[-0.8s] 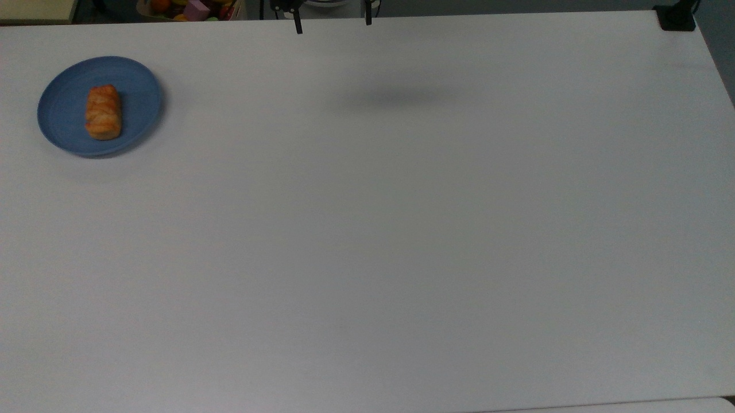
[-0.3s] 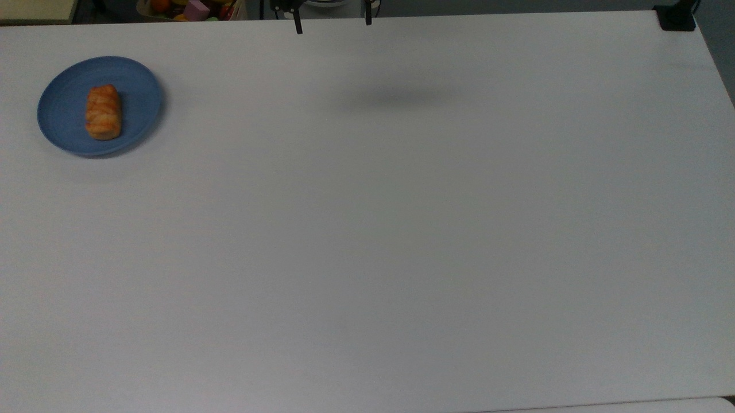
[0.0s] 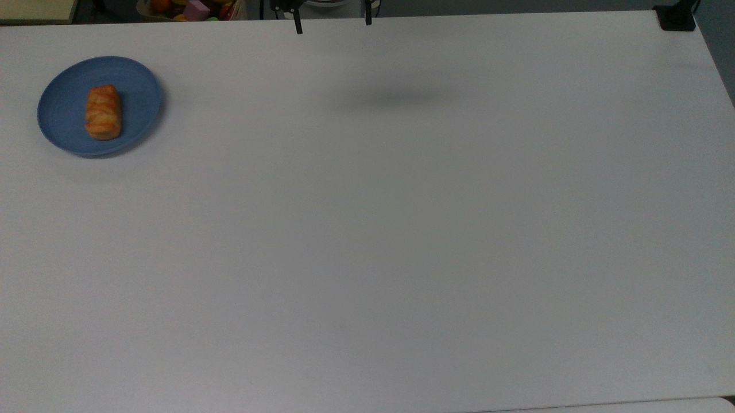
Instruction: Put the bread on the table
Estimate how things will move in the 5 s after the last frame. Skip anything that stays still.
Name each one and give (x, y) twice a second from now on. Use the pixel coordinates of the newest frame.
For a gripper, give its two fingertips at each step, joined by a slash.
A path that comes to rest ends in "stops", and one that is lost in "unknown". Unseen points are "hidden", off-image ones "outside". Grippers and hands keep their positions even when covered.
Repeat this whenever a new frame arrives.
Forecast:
golden bread roll: (103, 112) (103, 112) (103, 112) (103, 112) (103, 112) (103, 112) (103, 112) (103, 112) (102, 112) (93, 103) (101, 59)
black two-finger gripper: (300, 33)/(369, 24) (284, 31)/(351, 14) (208, 24)/(276, 9) (123, 37)/(189, 29) (67, 72)/(127, 68) (70, 98)/(125, 96) (73, 110)/(127, 108) (85, 114)/(122, 113) (91, 112)/(115, 113) (82, 101)/(106, 103) (87, 53)/(112, 56)

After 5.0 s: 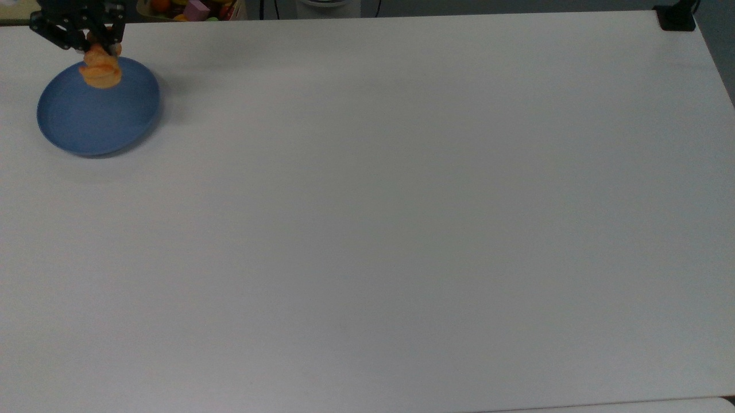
golden bread roll: (101, 57) (180, 28) (270, 40) (324, 62) (358, 95) (359, 113) stops
black two-finger gripper: (87, 52)/(113, 54) (165, 21)/(194, 24) (256, 36)/(283, 33) (311, 61)/(337, 57) (345, 94)/(370, 90) (344, 116)/(373, 110) (337, 120)/(379, 111) (329, 104)/(378, 94) (313, 51)/(373, 43) (296, 18)/(361, 14) (287, 3)/(355, 1)

